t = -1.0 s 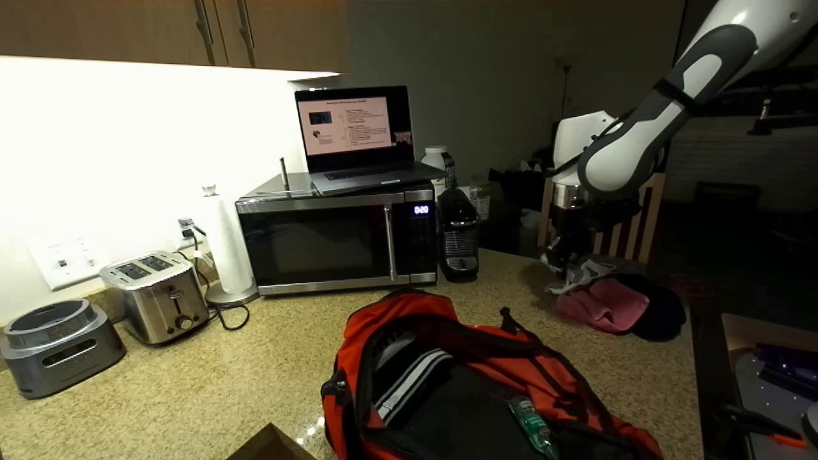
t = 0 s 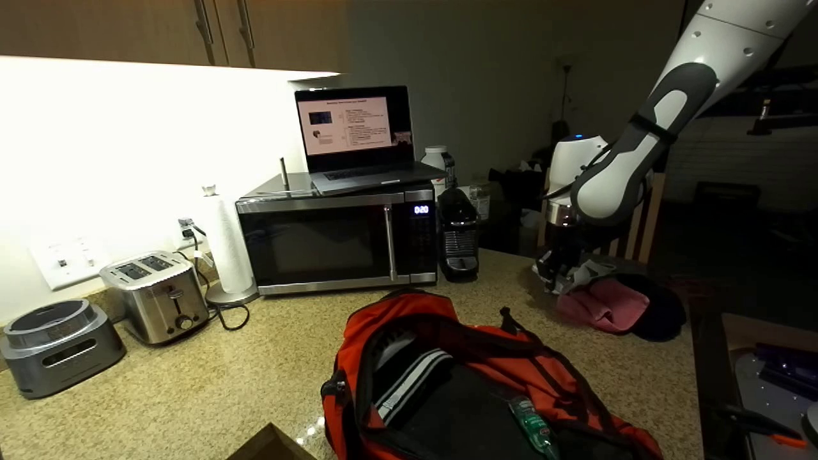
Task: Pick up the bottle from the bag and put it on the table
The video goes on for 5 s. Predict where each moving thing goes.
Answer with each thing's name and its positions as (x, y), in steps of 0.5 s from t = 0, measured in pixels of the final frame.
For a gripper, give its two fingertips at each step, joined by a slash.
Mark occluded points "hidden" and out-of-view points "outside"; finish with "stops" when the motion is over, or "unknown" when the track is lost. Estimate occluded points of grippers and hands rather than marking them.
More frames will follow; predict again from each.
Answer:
clear plastic bottle: (547, 277) (543, 276) (544, 285) (545, 292) stops
robot gripper: (551, 289)/(548, 279) (547, 288)/(545, 277) (545, 291)/(541, 279) (542, 293)/(539, 279) (537, 289)/(539, 275) (532, 285)/(538, 271) (550, 291)/(554, 275) (567, 289)/(567, 274) (544, 263)/(546, 252) (514, 261)/(515, 250) (498, 268)/(498, 256)

